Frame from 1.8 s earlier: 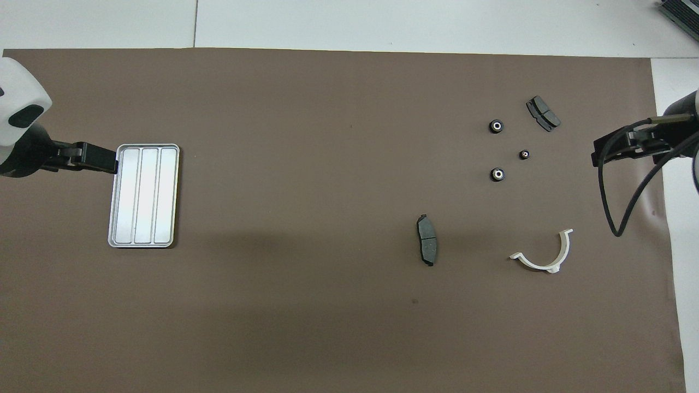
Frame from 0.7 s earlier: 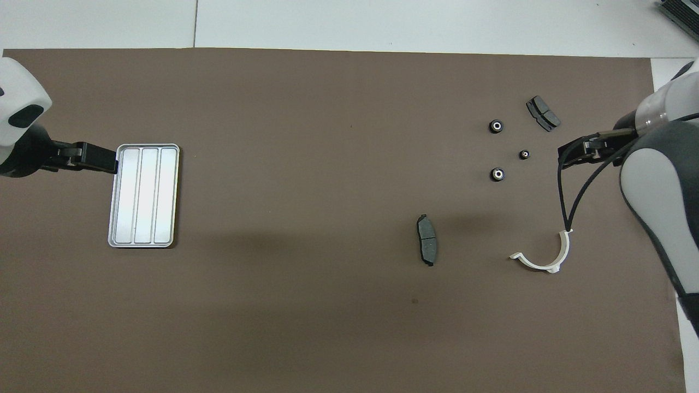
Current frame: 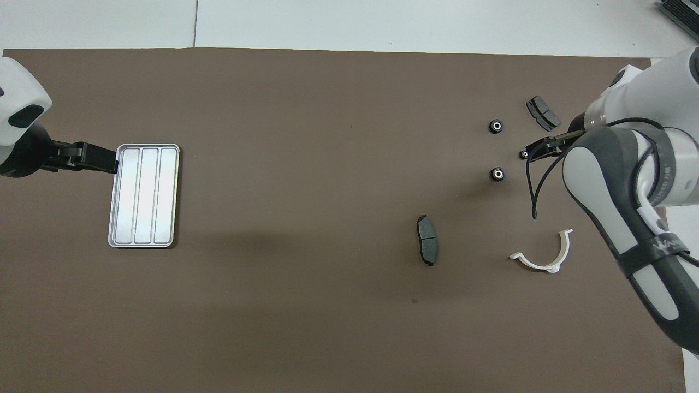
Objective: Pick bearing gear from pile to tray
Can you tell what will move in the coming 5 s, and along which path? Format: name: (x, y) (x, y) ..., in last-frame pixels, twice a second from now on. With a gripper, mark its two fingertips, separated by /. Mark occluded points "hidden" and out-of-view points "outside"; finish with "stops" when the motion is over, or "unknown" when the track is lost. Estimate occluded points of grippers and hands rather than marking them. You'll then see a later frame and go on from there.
robot's right gripper: (566, 145)/(526, 153) (552, 140)/(515, 148) (534, 136)/(500, 143) (527, 132)/(492, 140) (515, 126)/(482, 135) (512, 124)/(485, 132) (507, 121)/(486, 127) (498, 122)/(482, 127) (496, 123)/(484, 127) (495, 124)/(482, 128) (420, 126)/(408, 132)

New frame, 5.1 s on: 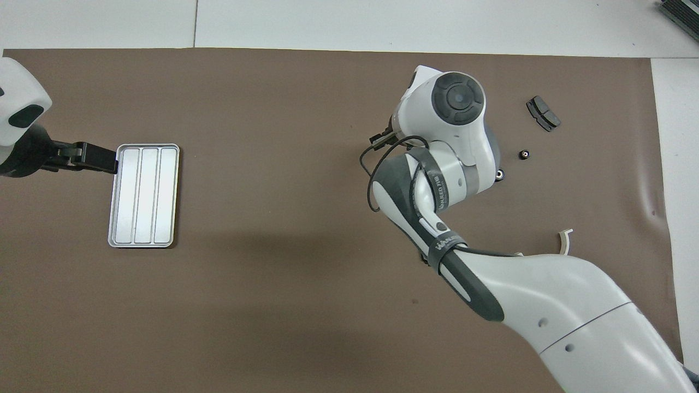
robot's left gripper: (111, 166)/(55, 164) (111, 166)/(55, 164) (118, 167)/(62, 164) (129, 160)/(75, 159) (238, 161)/(194, 166) (299, 196)/(261, 201) (306, 202)/(272, 207) (298, 201)/(274, 204) (297, 198)/(276, 200) (297, 199)/(279, 200) (290, 203)/(276, 204)
robot's right gripper: (399, 131)/(386, 138) (330, 156)/(316, 163) (301, 186)/(282, 196) (361, 148)/(323, 162) (492, 111)/(454, 123) (546, 130)/(510, 140) (541, 143)/(506, 151) (541, 147)/(510, 154) (535, 155)/(509, 161) (537, 157)/(517, 161) (533, 153)/(520, 156)

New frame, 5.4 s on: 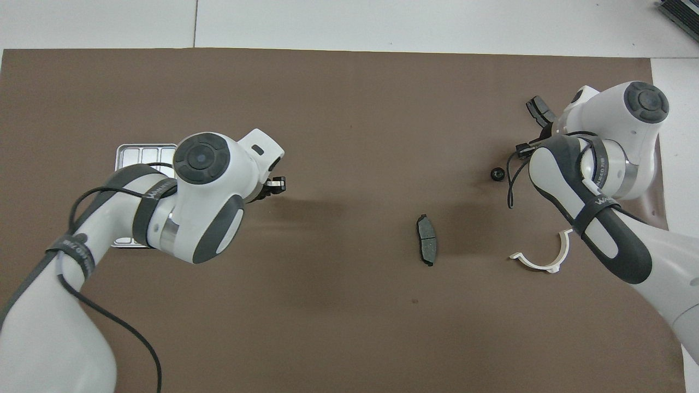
robot's left gripper: (245, 182)/(229, 183) (132, 173)/(115, 173) (140, 209)/(125, 209) (155, 214)/(141, 214) (155, 186)/(113, 186) (199, 153)/(156, 158) (297, 177)/(258, 183) (325, 187)/(289, 194) (321, 199)/(295, 203) (318, 204)/(303, 206) (313, 203)/(305, 204)
robot's right gripper: (530, 152)/(521, 154) (520, 148)/(512, 150) (425, 141)/(416, 146) (332, 178)/(322, 183) (330, 188)/(307, 197) (399, 151)/(361, 161) (474, 126)/(437, 137) (501, 129)/(464, 139) (508, 135)/(475, 144) (506, 141)/(480, 147) (504, 148)/(480, 154)

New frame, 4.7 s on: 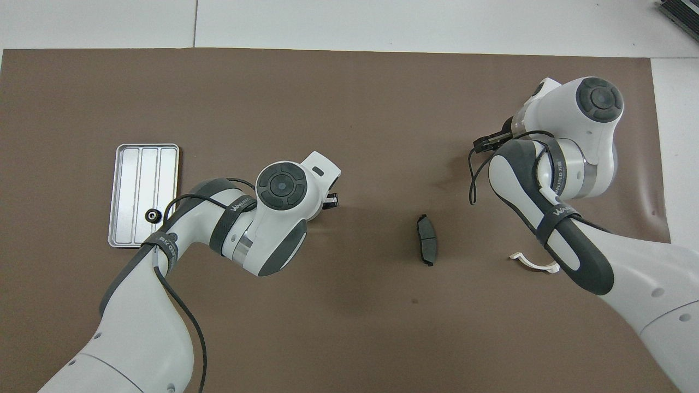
robot's left gripper: (316, 204)/(305, 206) (310, 195)/(302, 196) (203, 151)/(193, 153) (108, 163)/(98, 164) (148, 177)/(140, 178) (160, 173)/(142, 174) (149, 154)/(104, 156) (215, 149)/(171, 156) (229, 151)/(185, 159) (233, 151)/(189, 159) (256, 155)/(214, 165)
robot's right gripper: (506, 141)/(480, 148) (506, 155)/(482, 161) (508, 165)/(486, 171) (505, 167)/(488, 171) (503, 169)/(491, 172) (504, 164)/(491, 168) (436, 150)/(422, 155) (344, 164)/(330, 169) (294, 183)/(280, 188) (288, 192)/(265, 200) (328, 161)/(288, 170)

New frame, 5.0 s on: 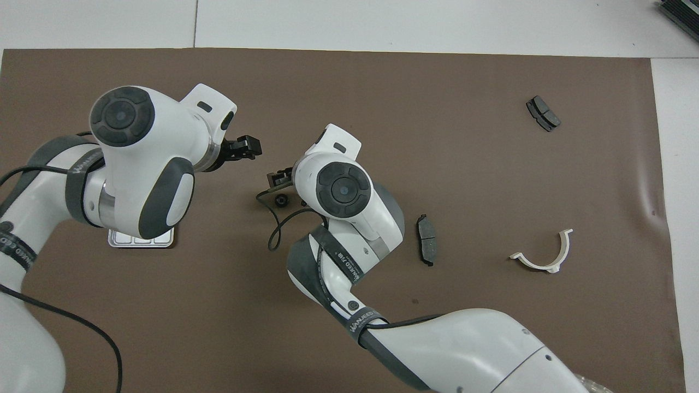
black bearing gear: (282, 201) hidden hidden hidden hidden hidden hidden (194, 165) (118, 183) (119, 202) (129, 211)
robot's left gripper: (260, 158)/(219, 168) (300, 193)/(264, 204) (292, 200)/(272, 206) (287, 196)/(270, 201) (287, 191)/(269, 197) (286, 192)/(269, 197) (274, 184)/(261, 187) (176, 162)/(159, 165) (108, 185)/(91, 187) (130, 203)/(115, 204) (136, 210)/(119, 212)
robot's right gripper: (333, 159)/(293, 168) (447, 134)/(403, 142) (550, 142)/(504, 142) (593, 165)/(545, 164) (599, 168)/(550, 167) (605, 164)/(556, 163) (604, 164)/(555, 162) (610, 163)/(560, 163) (613, 162)/(561, 163) (642, 166)/(584, 167) (671, 167)/(611, 165)

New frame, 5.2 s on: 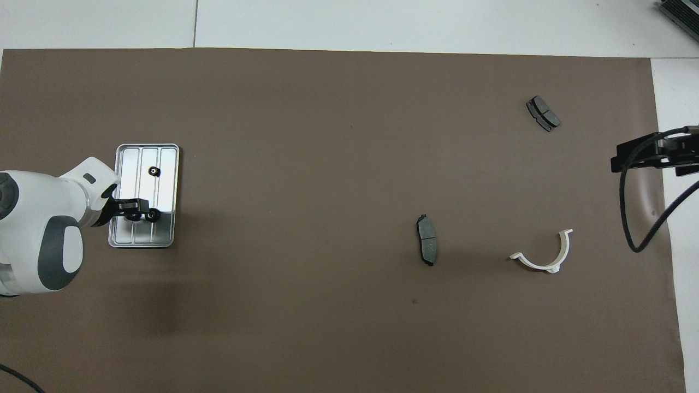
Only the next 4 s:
robot's left gripper: (141, 207)/(113, 210) (143, 191)/(100, 193) (189, 201)/(144, 205) (152, 185)/(101, 190) (88, 172)/(29, 179) (66, 179)/(4, 184) (72, 181)/(10, 185) (70, 180)/(8, 184) (65, 181)/(2, 183)

